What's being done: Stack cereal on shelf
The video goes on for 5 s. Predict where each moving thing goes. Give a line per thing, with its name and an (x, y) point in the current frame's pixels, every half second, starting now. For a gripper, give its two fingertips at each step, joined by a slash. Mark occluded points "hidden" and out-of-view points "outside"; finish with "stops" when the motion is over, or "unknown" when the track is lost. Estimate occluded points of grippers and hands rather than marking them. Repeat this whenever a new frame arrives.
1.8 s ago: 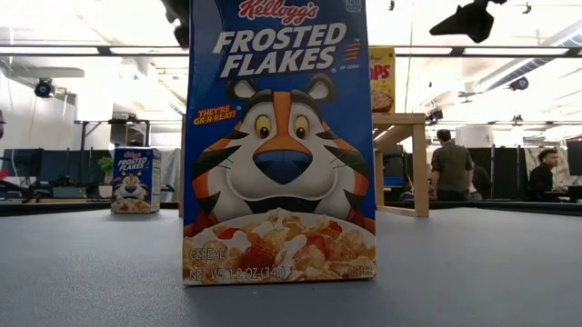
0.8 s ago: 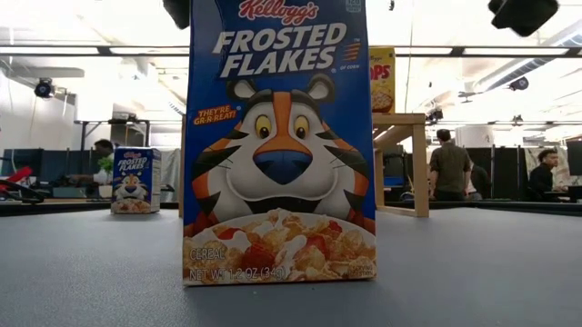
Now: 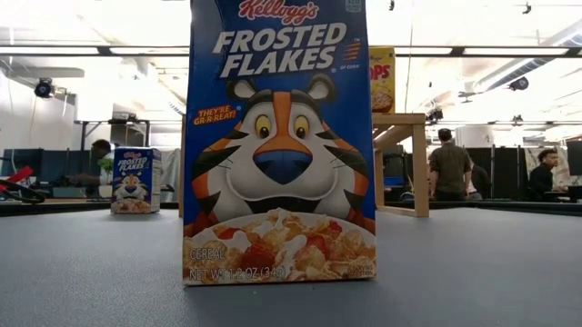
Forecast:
robot's left gripper: outside outside outside outside outside outside outside outside outside outside (273, 11)/outside

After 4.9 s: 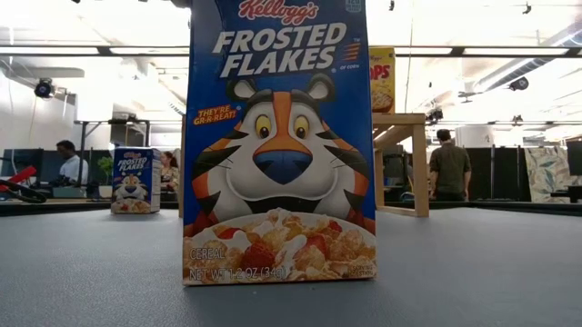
robot's left gripper: (275, 2)/outside (272, 15)/outside (271, 18)/outside (283, 7)/outside (288, 28)/(289, 8) (289, 41)/(289, 24) (285, 42)/(285, 25) stops
robot's right gripper: outside outside outside outside (324, 34)/(325, 37) (312, 66)/(312, 68) (306, 76)/(305, 79) (316, 88)/(316, 90) (315, 85)/(315, 88) (314, 84)/(314, 88) (322, 64)/(322, 68)

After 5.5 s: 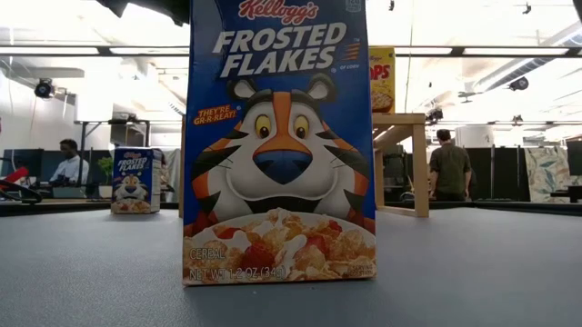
robot's left gripper: (286, 41)/(287, 24) (231, 50)/(227, 30) (147, 48)/(127, 18) (58, 58)/(6, 13) outside outside outside outside outside outside (145, 21)/(124, 4)
robot's right gripper: outside/(338, 6) outside outside outside outside outside outside outside outside stops

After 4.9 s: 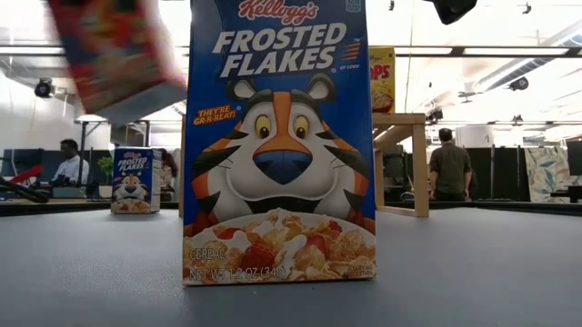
robot's left gripper: (106, 28)/(76, 7) (225, 21)/(218, 11) (262, 32)/(259, 26) (282, 57)/(280, 52) (284, 74)/(282, 69) (287, 73)/(286, 67) (290, 73)/(288, 66) (293, 70)/(291, 64) (296, 68)/(295, 63) (300, 76)/(298, 69) (294, 65)/(292, 54)
robot's right gripper: outside outside outside/(403, 1) outside/(402, 5) outside/(402, 6) outside/(402, 7) outside/(402, 7) outside/(403, 16) stops

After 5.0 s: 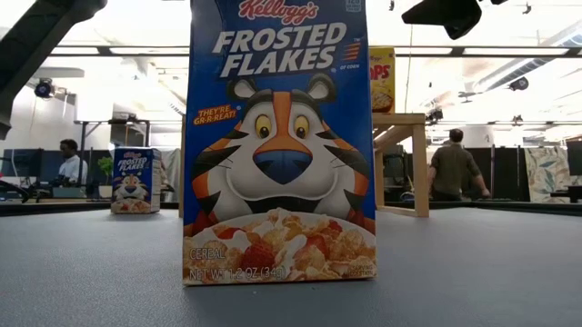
robot's left gripper: (294, 65)/(292, 54) (263, 48)/(258, 36) (228, 37)/(221, 24) (172, 97)/(167, 93) (157, 138)/(154, 141) (151, 144)/(147, 148) (142, 133)/(138, 137) (136, 145)/(131, 149) (137, 149)/(132, 152) (139, 150)/(134, 153) (130, 164)/(123, 166)

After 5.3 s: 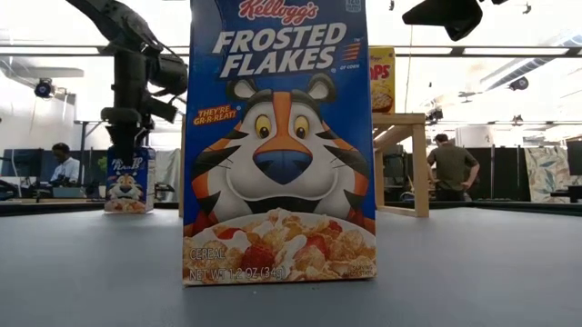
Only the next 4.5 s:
blue Frosted Flakes box: (129, 180) (144, 159) (167, 124) (182, 107) (194, 103) hidden hidden hidden hidden hidden
robot's left gripper: (132, 162)/(127, 163) (144, 147)/(142, 148) (166, 108)/(165, 108) (175, 93)/(175, 93) (188, 89)/(186, 89) (209, 81)/(208, 78) (236, 87)/(235, 84) (233, 101)/(231, 99) (236, 100)/(234, 98) (239, 100)/(236, 97)
robot's right gripper: outside/(405, 21) outside/(405, 21) outside/(405, 21) outside/(404, 20) outside/(403, 22) outside/(403, 23) outside/(403, 24) (414, 8)/(405, 31) stops

